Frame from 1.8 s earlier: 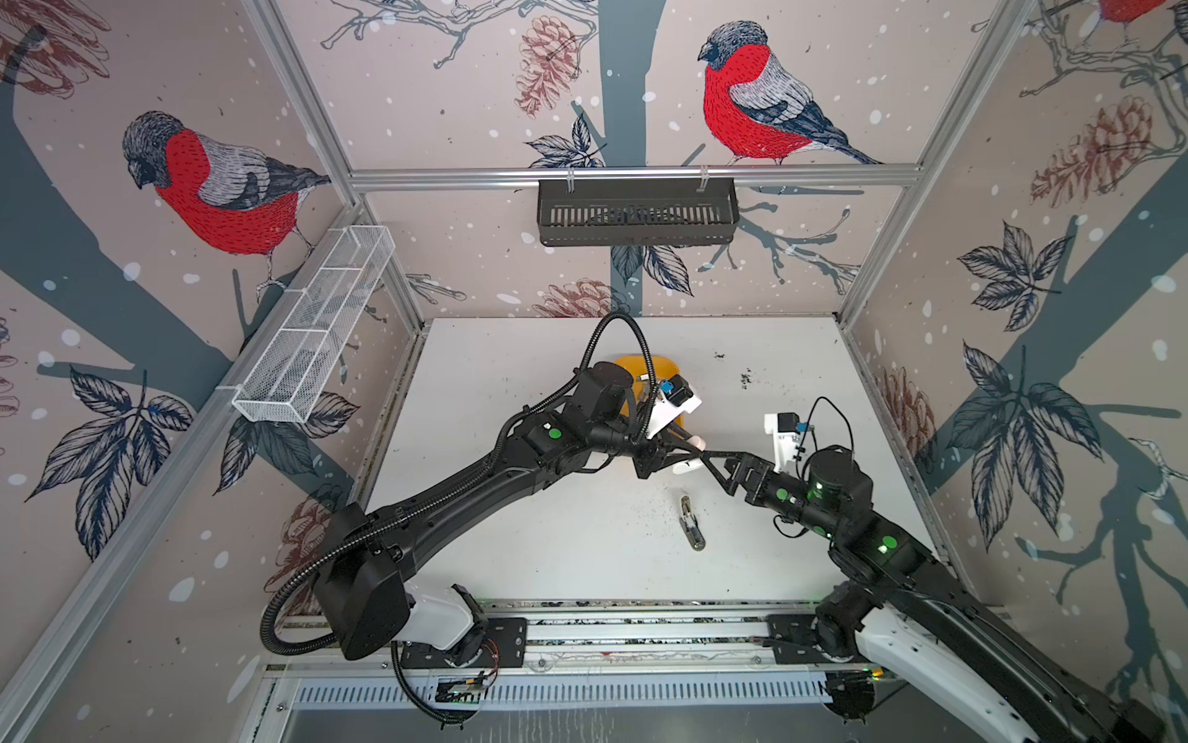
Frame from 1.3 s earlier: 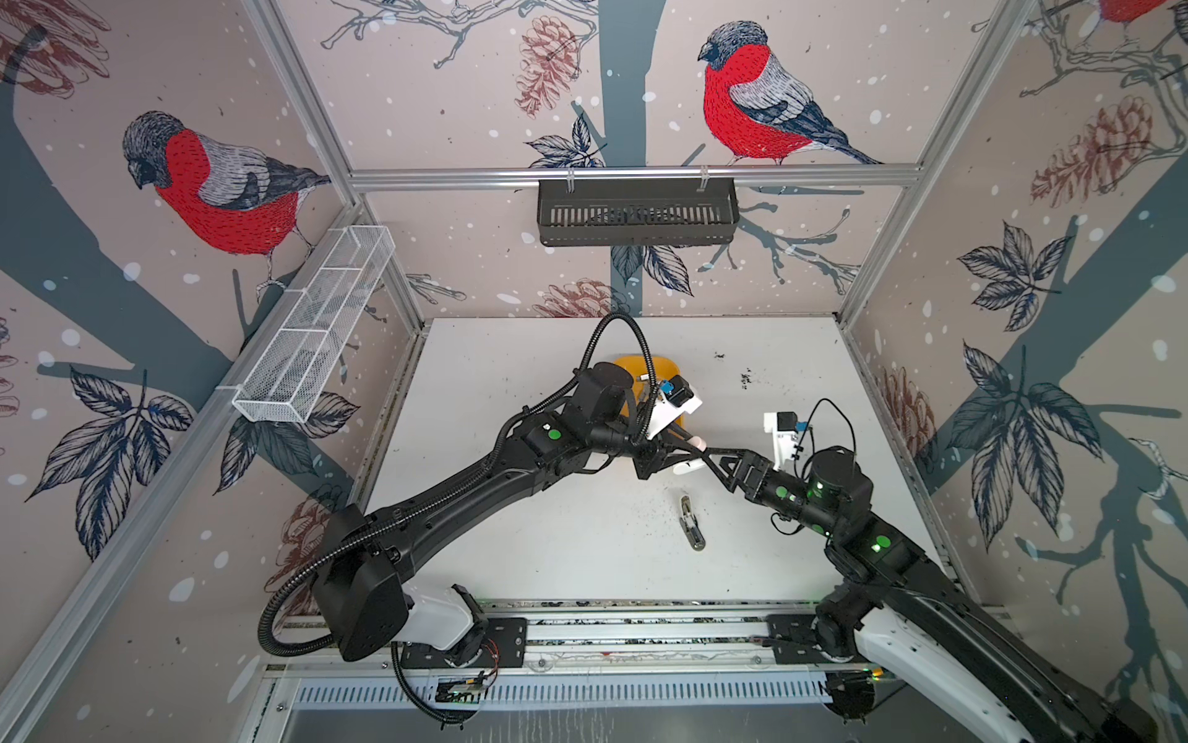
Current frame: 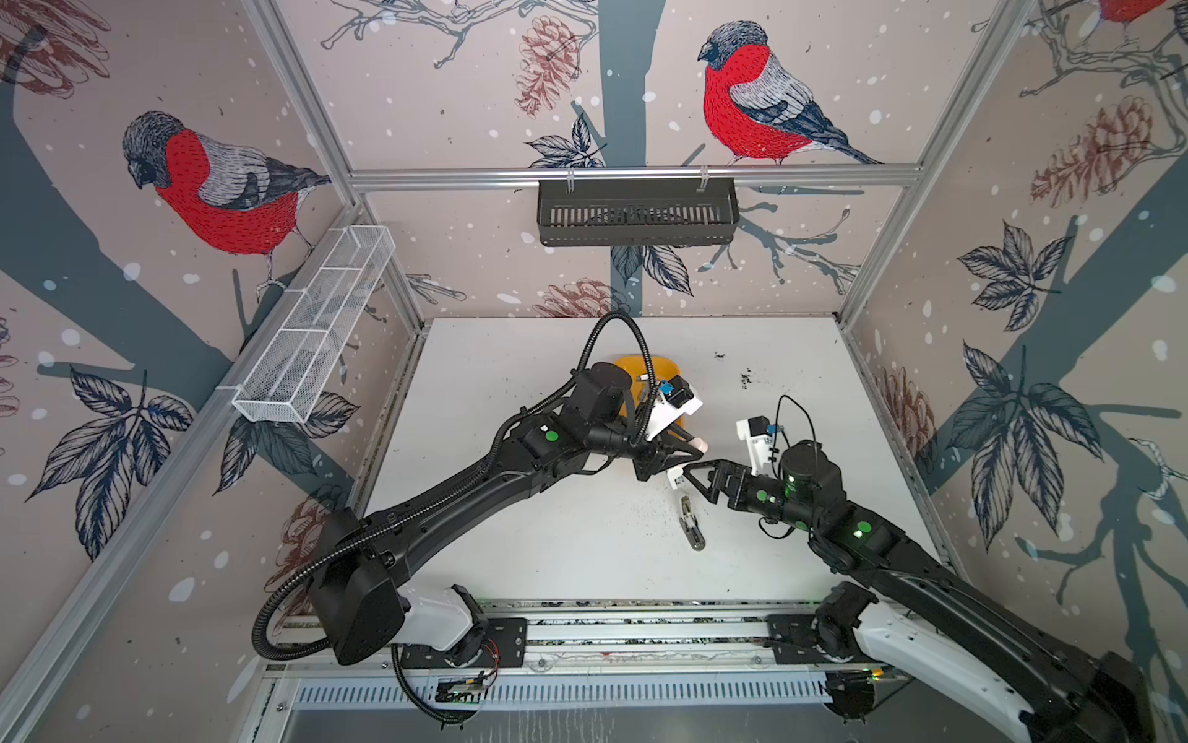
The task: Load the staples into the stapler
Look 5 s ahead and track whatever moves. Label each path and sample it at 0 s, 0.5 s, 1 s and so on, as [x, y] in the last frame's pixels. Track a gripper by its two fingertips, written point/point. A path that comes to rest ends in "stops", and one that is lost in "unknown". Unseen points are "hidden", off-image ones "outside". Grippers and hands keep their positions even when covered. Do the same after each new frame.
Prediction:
pink and white stapler: [683, 463] [676, 457] [670, 459] [668, 461] [666, 463] [667, 468] [666, 483] hidden hidden hidden [635, 528]
left gripper: [704, 457]/[702, 450] [694, 447]/[695, 440] [686, 444]/[688, 439] [685, 446]/[687, 441] [685, 448]/[687, 442] [671, 448]/[665, 405] [660, 418]/[626, 376] [647, 398]/[604, 361] [644, 392]/[601, 358] stops
right gripper: [683, 474]/[685, 466] [688, 475]/[711, 456] [674, 478]/[687, 451] [661, 474]/[673, 454] [655, 466]/[665, 459] [656, 472]/[664, 465] [654, 491]/[662, 486] [648, 519]/[656, 514] [633, 530]/[643, 528] [627, 531]/[642, 528] [638, 504]/[654, 502]

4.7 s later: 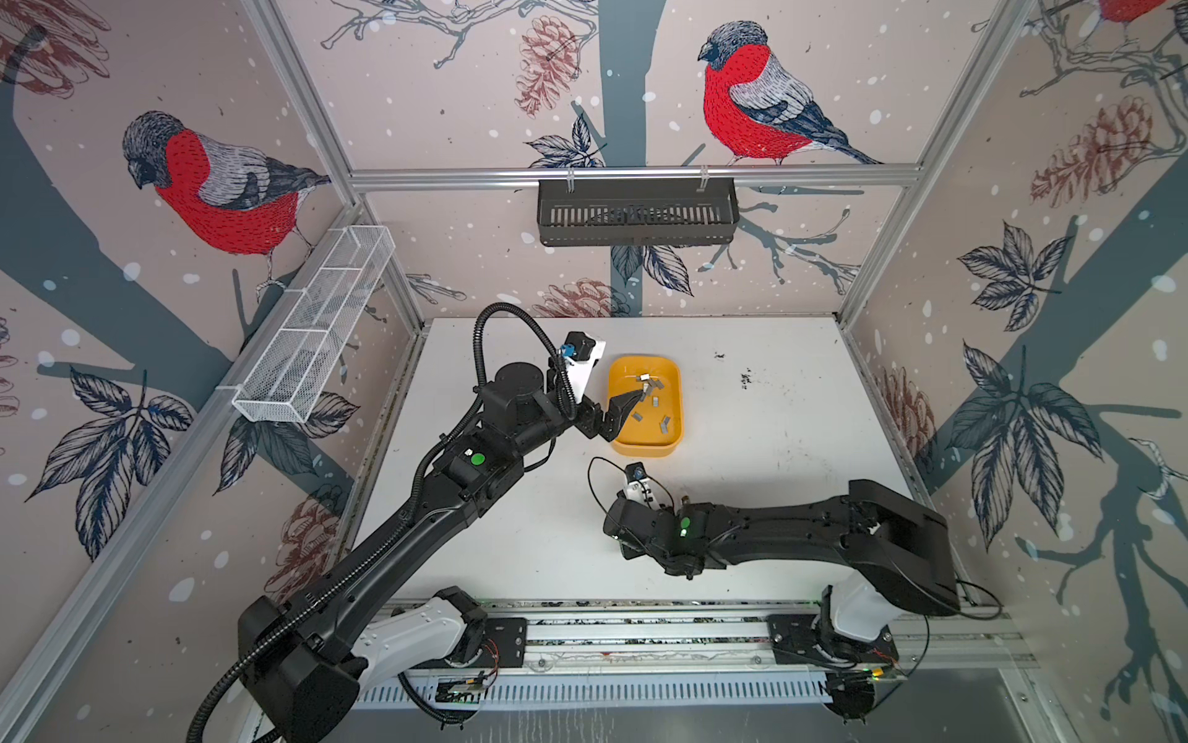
right gripper: [626, 531]/[642, 528] [646, 487]/[663, 485] [670, 403]/[681, 399] [654, 393]/[667, 391] [640, 385]/[655, 385] [639, 389]/[653, 389] stops

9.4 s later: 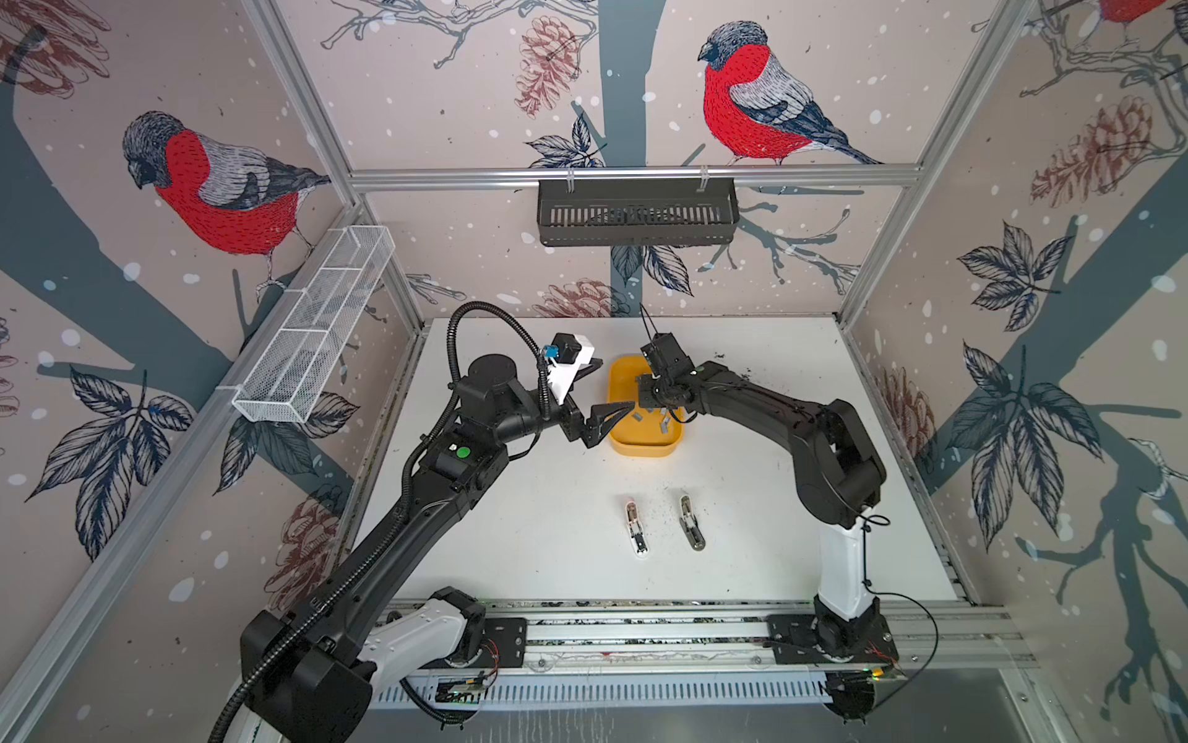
left gripper: [635, 403]/[601, 360] [634, 402]/[600, 360] [636, 403]/[602, 362] [641, 406]/[606, 365] [641, 405]/[605, 364] [641, 406]/[606, 365] [643, 407]/[609, 367] [662, 415]/[632, 377] [692, 424]/[672, 400] [726, 458]/[729, 445] [725, 477]/[734, 469]
right gripper: [642, 403]/[648, 403] [680, 449]/[685, 449] [704, 478]/[710, 478] [713, 487]/[719, 487] [712, 483]/[717, 483] [717, 486]/[725, 484] [723, 487]/[732, 484] [731, 471]/[742, 467] [741, 455]/[755, 451] [755, 481]/[777, 477] [757, 488]/[780, 484]

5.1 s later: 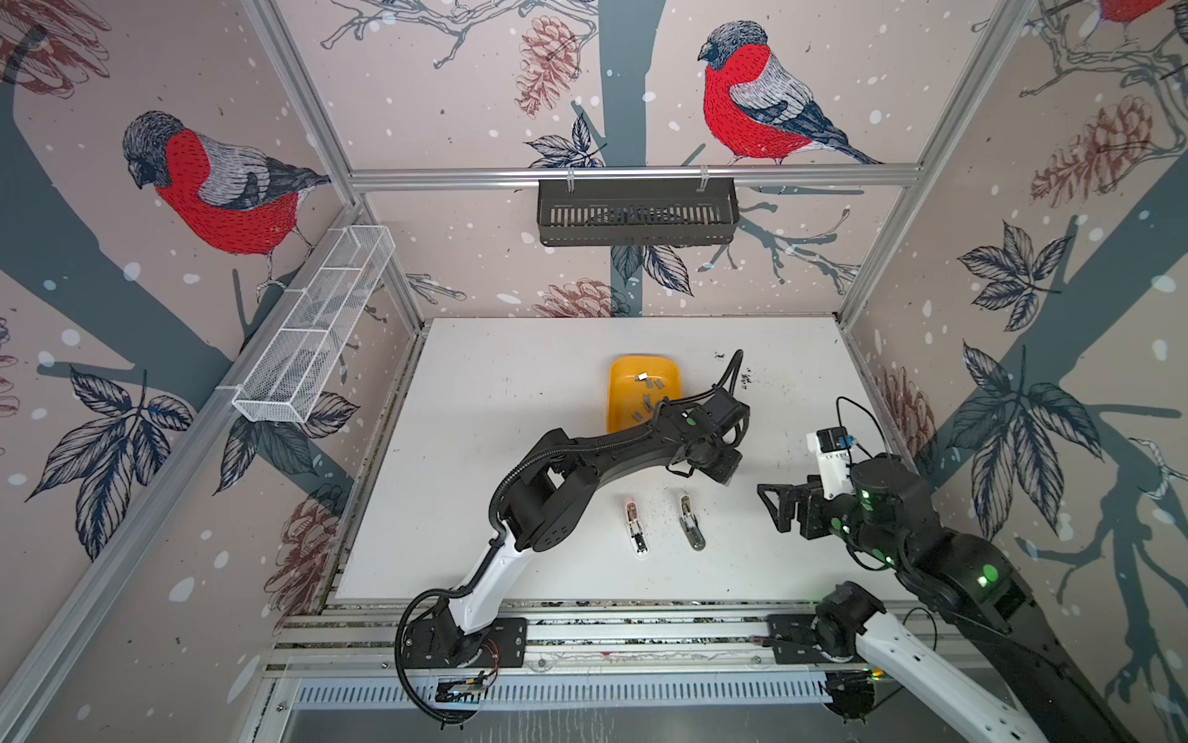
silver staple strip: [726, 481] hidden hidden hidden hidden hidden [700, 427] [676, 415] [650, 392] [640, 376] [636, 367]
left gripper: [724, 479]/[733, 472] [723, 485]/[733, 476] [723, 489]/[733, 479] [725, 485]/[732, 479] [726, 479]/[731, 474] [726, 473]/[731, 468] [710, 449]/[712, 443] [674, 418]/[674, 412] [648, 396]/[648, 391] [638, 382]/[638, 377] [635, 373]/[635, 369]
right gripper: [757, 489]/[780, 485] [757, 489]/[780, 485] [757, 489]/[780, 485] [759, 489]/[780, 485] [760, 487]/[780, 484] [761, 486]/[780, 483] [752, 475]/[769, 472] [725, 452]/[739, 448] [696, 415]/[706, 411] [678, 386]/[684, 381] [665, 370]/[669, 364]

